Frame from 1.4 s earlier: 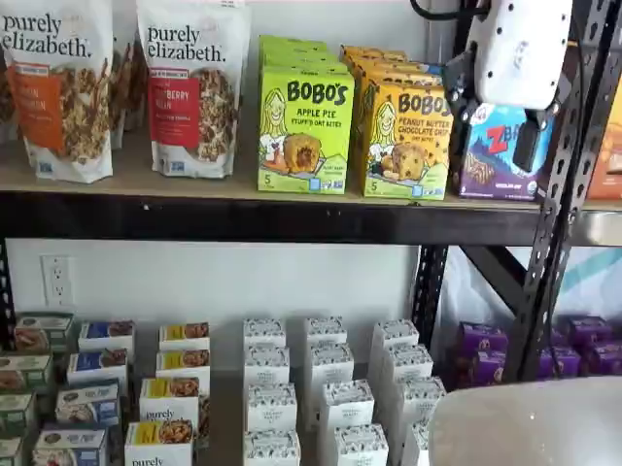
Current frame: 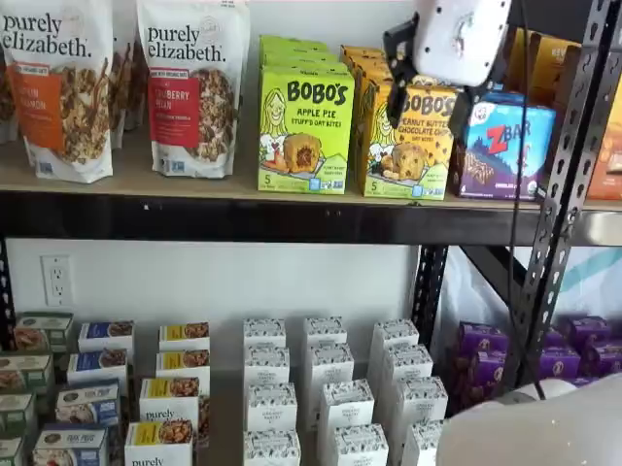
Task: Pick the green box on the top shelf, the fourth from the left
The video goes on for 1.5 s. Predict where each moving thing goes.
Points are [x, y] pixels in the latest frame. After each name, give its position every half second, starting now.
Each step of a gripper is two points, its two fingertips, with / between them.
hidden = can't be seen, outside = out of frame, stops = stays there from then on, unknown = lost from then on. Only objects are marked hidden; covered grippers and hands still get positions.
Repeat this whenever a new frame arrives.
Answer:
white gripper with black fingers: [393, 122]/[456, 137] [357, 103]/[419, 117] [330, 88]/[389, 101] [320, 84]/[377, 95]

